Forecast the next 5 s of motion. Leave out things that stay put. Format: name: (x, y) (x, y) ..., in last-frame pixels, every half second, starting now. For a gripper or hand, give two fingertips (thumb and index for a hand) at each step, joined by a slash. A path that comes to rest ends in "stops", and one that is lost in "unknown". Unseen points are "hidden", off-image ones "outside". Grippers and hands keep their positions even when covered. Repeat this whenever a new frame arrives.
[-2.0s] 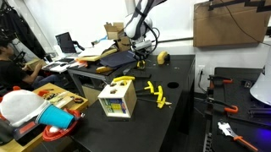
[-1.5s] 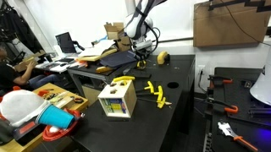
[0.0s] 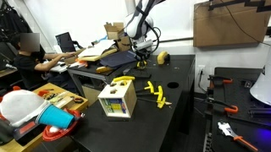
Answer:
hand on the right: (69, 56)/(74, 54) (71, 54)/(75, 53) (71, 54)/(75, 53) (69, 53)/(73, 53) (69, 50)/(72, 49) (66, 44)/(69, 43) (56, 31)/(59, 30) (44, 29)/(45, 27) (40, 39)/(40, 37) (48, 49)/(50, 47) (61, 53)/(64, 51)
hand on the left: (62, 55)/(66, 54) (63, 55)/(66, 54) (62, 55)/(66, 54) (61, 55)/(65, 54) (62, 52)/(65, 51) (60, 45)/(63, 43) (50, 33)/(52, 31) (36, 31)/(38, 28) (30, 40)/(32, 38) (31, 47)/(34, 45) outside

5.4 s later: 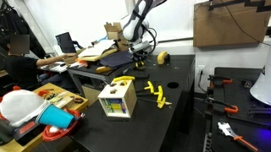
hand on the right: (71, 56)/(76, 54) (71, 56)/(75, 55) (70, 53)/(73, 52) (51, 45)/(53, 44) (37, 47)/(37, 45) (38, 56)/(39, 54) (42, 63)/(46, 62) (46, 66)/(49, 65) (47, 63)/(50, 61) (49, 59)/(52, 58) (47, 61)/(50, 60)
hand on the left: outside outside outside (22, 46)/(23, 44) outside outside outside (40, 61)/(44, 59) (40, 60)/(43, 59) (39, 60)/(42, 59) (44, 59)/(48, 58)
gripper: (144, 65)/(142, 65) (143, 64)/(142, 65) (143, 64)/(142, 65) (144, 65)/(142, 65) (144, 65)/(142, 65) (143, 65)/(141, 66) (143, 65)/(141, 66) (146, 64)/(140, 66) (151, 64)/(140, 68) (149, 65)/(138, 68) (148, 64)/(137, 66)

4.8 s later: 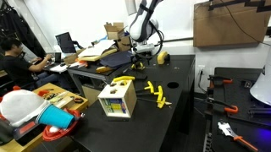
small cardboard box: (71, 59) (71, 59) (70, 57) (68, 54) (72, 57) (71, 58) (71, 58) (70, 57) (69, 55) (70, 56) (71, 58)
hand on the right: (50, 57)/(53, 56) (50, 61)/(53, 60) (59, 59)/(62, 57) (59, 62)/(62, 61) (61, 60)/(64, 59) (61, 58)/(64, 57) (61, 60)/(64, 58) (60, 61)/(63, 59) (59, 62)/(62, 60) (57, 66)/(59, 64) (49, 76)/(52, 77)
hand on the left: (39, 60)/(41, 59) (48, 58)/(51, 57) (47, 57)/(50, 56) (45, 59)/(49, 58) (41, 63)/(45, 62) (39, 66)/(42, 65) (39, 66)/(42, 65) (40, 67)/(43, 66) (41, 67)/(44, 67) (41, 70)/(44, 69) (40, 77)/(44, 77)
gripper: (148, 65)/(137, 67) (150, 61)/(138, 63) (158, 54)/(146, 57) (157, 58)/(145, 61) (155, 61)/(144, 64) (151, 61)/(146, 63) (149, 63)/(149, 63) (147, 64)/(147, 64) (145, 64)/(145, 64) stops

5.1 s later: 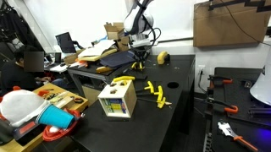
hand on the right: (47, 79)/(50, 80) outside outside (36, 85)/(39, 86) (45, 73)/(48, 73) (45, 77)/(48, 78) (39, 77)/(42, 77) (36, 72)/(39, 72) (36, 72)/(40, 72) (33, 68)/(36, 68) (35, 67)/(39, 67)
hand on the left: (40, 79)/(44, 79) outside outside (44, 82)/(47, 82) (41, 79)/(44, 80) (41, 76)/(45, 76) (36, 78)/(39, 78) outside outside (27, 70)/(30, 69) outside
gripper: (143, 66)/(143, 66) (143, 66)/(143, 66) (144, 66)/(144, 66) (143, 67)/(143, 67) (142, 68)/(142, 68) (149, 66)/(149, 66) (145, 54)/(145, 54) (137, 58)/(137, 58) (132, 57)/(132, 57) (132, 59)/(132, 59) (133, 62)/(133, 62)

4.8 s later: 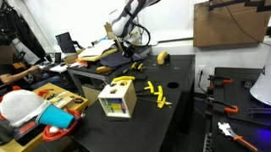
hand on the right: (36, 67)/(39, 67) (34, 66)/(38, 66) (34, 65)/(39, 66) (35, 66)/(39, 67) (34, 64)/(38, 65) (31, 63)/(34, 62) (29, 66)/(32, 65) (30, 68)/(33, 68) (32, 68)/(35, 67) (34, 70)/(37, 70) (34, 76)/(37, 76)
hand on the left: outside outside outside outside outside outside (37, 72)/(41, 72) outside outside outside (33, 67)/(36, 67)
gripper: (132, 61)/(132, 61) (135, 63)/(135, 63) (135, 63)/(135, 63) (129, 63)/(129, 63) (125, 68)/(125, 68) (123, 69)/(123, 69) (121, 70)/(121, 70) (121, 69)/(121, 69) (121, 70)/(121, 70) (120, 71)/(120, 71) (122, 70)/(122, 70)

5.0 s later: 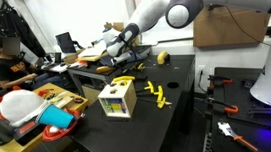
black hex key stand: (138, 74) (139, 74) (141, 75) (141, 75) (141, 75) (142, 75) (142, 76) (142, 76) (144, 76) (147, 76) (148, 76)
small yellow T-handle hex key: (135, 67) (135, 68) (138, 68) (138, 68) (138, 68) (139, 68) (139, 68) (139, 68) (141, 68) (144, 68) (145, 68)
small yellow T-handle hex key: (141, 68) (141, 68) (145, 69) (145, 69) (145, 69) (145, 69) (145, 69) (145, 69) (147, 70) (150, 69) (152, 69)
hand on the right: (34, 76)/(37, 76) (32, 78)/(36, 78) (37, 63)/(40, 61) (44, 60)/(47, 59) (49, 63)/(52, 63) (52, 65)/(55, 65) (52, 66)/(55, 66) (48, 61)/(52, 61) (49, 60)/(52, 60) (50, 60)/(54, 59) (51, 59)/(55, 58)
hand on the left: (33, 67)/(36, 67) (62, 54)/(66, 53) (33, 61)/(36, 60) (39, 59)/(43, 58) (44, 61)/(48, 60) (47, 61)/(51, 60) (48, 60)/(52, 60) (44, 60)/(48, 60) (44, 60)/(48, 59) (45, 58)/(48, 57) (45, 58)/(48, 56)
gripper: (122, 70)/(122, 70) (125, 71)/(125, 71) (128, 72)/(128, 72) (129, 72)/(129, 72) (124, 71)/(124, 71) (129, 74)/(129, 74) (130, 73)/(130, 73) (128, 74)/(128, 74) (131, 75)/(130, 76) (133, 76)/(133, 76) (134, 76)/(134, 76)

